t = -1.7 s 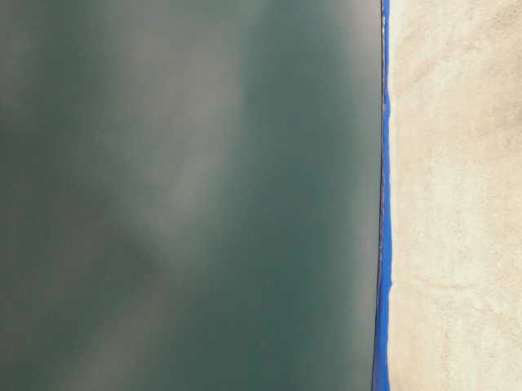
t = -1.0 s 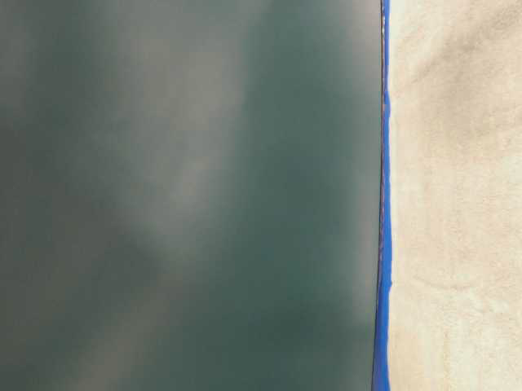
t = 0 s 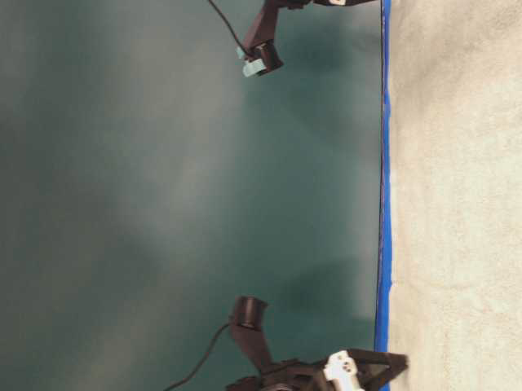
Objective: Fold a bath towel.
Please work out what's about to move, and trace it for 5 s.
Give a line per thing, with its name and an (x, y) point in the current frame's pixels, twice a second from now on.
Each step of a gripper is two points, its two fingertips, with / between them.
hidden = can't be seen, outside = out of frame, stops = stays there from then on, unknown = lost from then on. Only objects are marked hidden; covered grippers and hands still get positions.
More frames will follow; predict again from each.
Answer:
pale green bath towel: (461, 195) (452, 195) (443, 195) (438, 195) (467, 195) (502, 195) (516, 195) (518, 203) (518, 208) stops
left gripper: (407, 361)/(405, 358) (388, 369)/(386, 365) (369, 377)/(367, 373) (354, 383)/(352, 380) outside outside outside outside outside outside outside

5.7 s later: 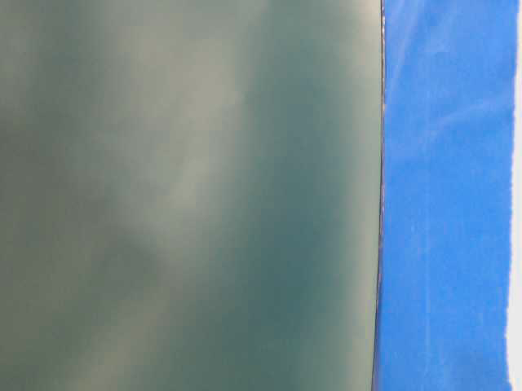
pale green bath towel: (517, 208) (464, 204) (385, 200) (297, 219) (297, 224) (322, 224) (422, 184) (451, 172) (455, 169) stops
right gripper: outside outside outside (168, 46)/(170, 42) outside outside (314, 99)/(316, 94) (335, 122)/(337, 117) outside outside outside

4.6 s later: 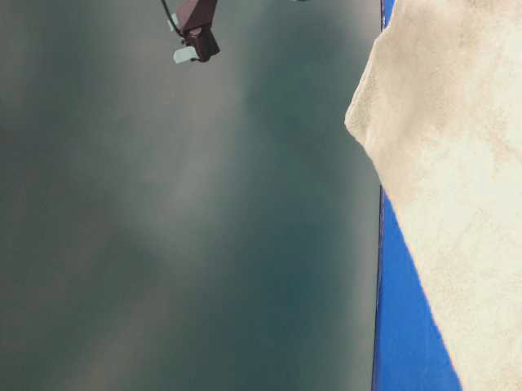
pale green bath towel: (457, 167) (457, 167) (456, 165) (455, 169) (453, 185) (463, 204) (465, 211) stops
right gripper: outside outside (416, 0)/(412, 0) outside (456, 99)/(454, 94) (507, 150)/(505, 144) (520, 173)/(520, 165) (425, 172)/(422, 164) (366, 126)/(370, 117) (355, 112)/(360, 102) (349, 78)/(354, 67)

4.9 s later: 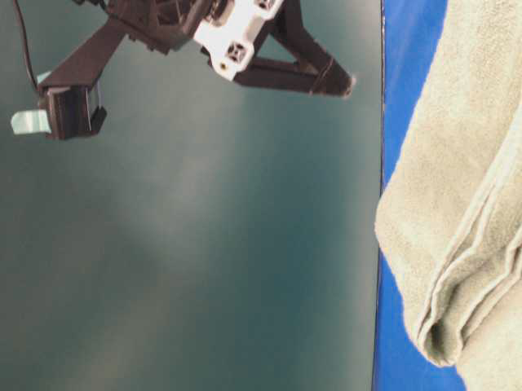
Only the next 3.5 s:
pale green bath towel: (465, 212) (465, 212) (433, 212) (440, 192) (447, 193) stops
left gripper: outside outside (334, 161)/(330, 148) (376, 95)/(371, 85) (326, 98)/(319, 89) (217, 177)/(208, 171) (99, 295)/(90, 289) outside
right gripper: (348, 92)/(353, 81) (352, 25)/(357, 16) outside outside outside outside outside outside

